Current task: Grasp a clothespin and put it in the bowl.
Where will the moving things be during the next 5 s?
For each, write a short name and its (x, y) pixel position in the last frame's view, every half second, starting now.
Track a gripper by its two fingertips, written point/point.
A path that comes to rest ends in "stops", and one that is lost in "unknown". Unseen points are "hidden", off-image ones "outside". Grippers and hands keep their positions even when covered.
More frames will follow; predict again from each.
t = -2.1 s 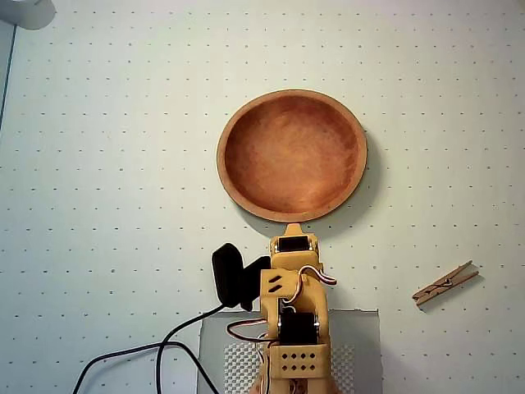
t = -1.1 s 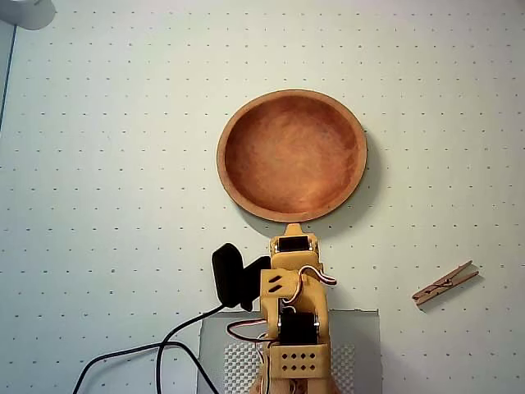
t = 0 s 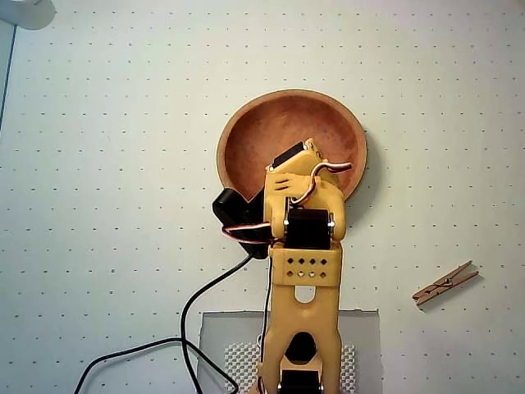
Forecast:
gripper: (312, 147)/(312, 147) (368, 173)/(368, 173) (395, 237)/(395, 237) (416, 275)/(416, 275) (457, 276)/(457, 276) (452, 283)/(452, 283) (443, 289)/(443, 289) (466, 276)/(466, 276) (470, 276)/(456, 252) (474, 280)/(458, 253) (472, 281)/(459, 253)

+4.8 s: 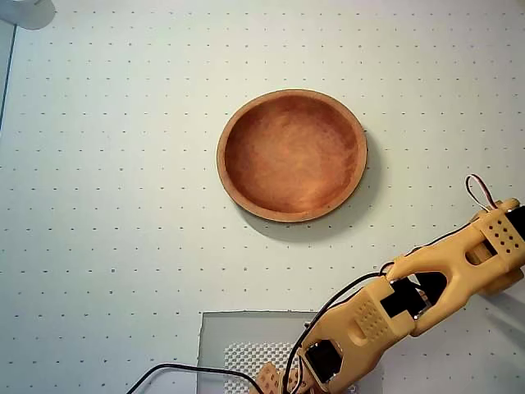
wooden clothespin: (445, 284) hidden hidden hidden hidden hidden (330, 163) (287, 170) (233, 179) hidden hidden
gripper: (472, 281)/(458, 253) (462, 288)/(451, 260) (448, 291)/(436, 264) (447, 288)/(436, 264) (448, 289)/(443, 280) (442, 246)/(436, 237) (354, 166)/(343, 161) (263, 167)/(251, 167) (215, 176)/(204, 176) (276, 143)/(265, 141) (296, 153)/(286, 151)

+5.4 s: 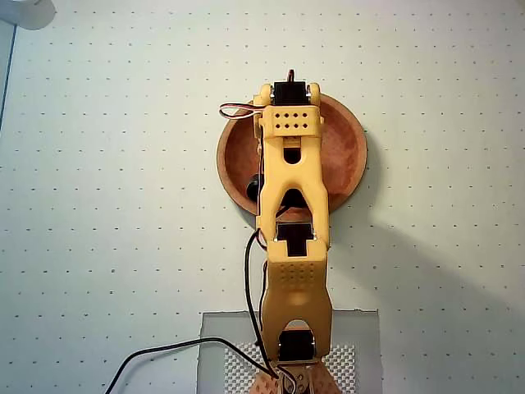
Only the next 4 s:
gripper: (295, 159)/(285, 157) (298, 157)/(288, 155) (302, 152)/(273, 145) (304, 134)/(297, 132) (303, 109)/(303, 109) (299, 171)/(299, 170) (295, 207)/(295, 206) (294, 229)/(294, 229) (294, 229)/(294, 229)

